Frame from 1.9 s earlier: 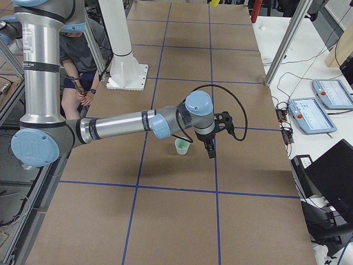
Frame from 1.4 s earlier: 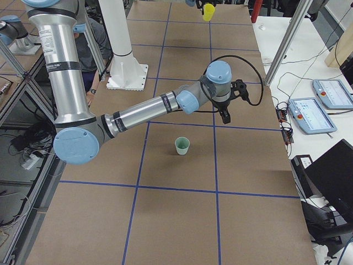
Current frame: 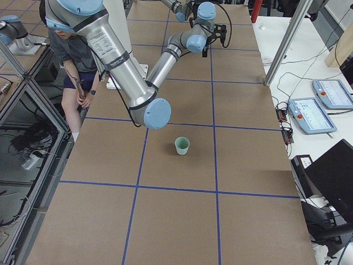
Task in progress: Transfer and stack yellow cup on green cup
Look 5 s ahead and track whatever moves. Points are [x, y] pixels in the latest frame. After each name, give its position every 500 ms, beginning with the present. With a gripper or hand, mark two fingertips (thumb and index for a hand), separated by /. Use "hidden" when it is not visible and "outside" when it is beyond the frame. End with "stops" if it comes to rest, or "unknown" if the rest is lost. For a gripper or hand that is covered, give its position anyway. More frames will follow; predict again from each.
robot's left gripper: [206, 34]/[197, 35] [202, 41]/[193, 42] [201, 42]/[192, 43] [199, 41]/[190, 43] [198, 42]/[189, 43] [198, 42]/[189, 43] [198, 42]/[189, 43] [198, 42]/[189, 43] [197, 43]/[188, 44] stops
robot's right gripper: [206, 43]/[205, 57] [198, 41]/[196, 53] [195, 38]/[193, 50] [197, 36]/[195, 48] [198, 35]/[196, 47] [198, 37]/[196, 48] [195, 38]/[194, 48] [194, 41]/[193, 47] [193, 44]/[193, 45] stops

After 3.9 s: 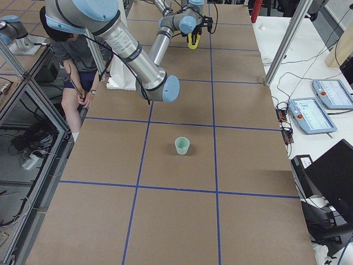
yellow cup: [194, 41] [194, 41] [194, 41] [195, 42] [199, 44] [205, 53] [213, 64] [212, 75] [208, 86] [204, 97] [196, 117]
robot's left gripper: [197, 43]/[188, 44] [196, 43]/[187, 44] [196, 42]/[186, 43] [197, 42]/[185, 43] [198, 43]/[185, 43] [205, 41]/[194, 43] [214, 33]/[207, 38] [215, 16]/[211, 22] [213, 2]/[209, 8] outside outside
robot's right gripper: [193, 43]/[193, 46] [194, 46]/[194, 47] [195, 46]/[195, 47] [193, 46]/[193, 47] [196, 48]/[196, 48] [207, 57]/[207, 57] [214, 68]/[213, 69] [214, 76]/[214, 77] [209, 85]/[209, 86] [205, 101]/[205, 102] [196, 120]/[197, 121]

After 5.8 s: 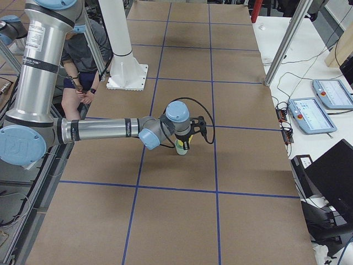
hand on the left: [82, 89]/[80, 93] [82, 91]/[79, 94] [82, 90]/[80, 94] [83, 89]/[81, 93] [82, 92]/[80, 95] [84, 95]/[82, 98] [85, 97]/[83, 101] stops
hand on the right: [82, 96]/[81, 100] [84, 99]/[83, 104] [83, 98]/[82, 102] [83, 96]/[82, 101] [83, 98]/[82, 103] [85, 100]/[84, 105] stops
robot's left gripper: outside/[202, 0] outside/[202, 0] outside/[203, 0] outside outside/[203, 0] outside/[202, 0] outside/[201, 0] outside outside outside outside
robot's right gripper: [186, 143]/[186, 144] [187, 143]/[187, 144] [187, 142]/[187, 143] [186, 142]/[186, 143] [185, 137]/[187, 147] [190, 138]/[193, 154] [193, 156]/[198, 174] [186, 169]/[191, 187] [185, 170]/[189, 189] [184, 171]/[188, 190] [183, 172]/[186, 191]

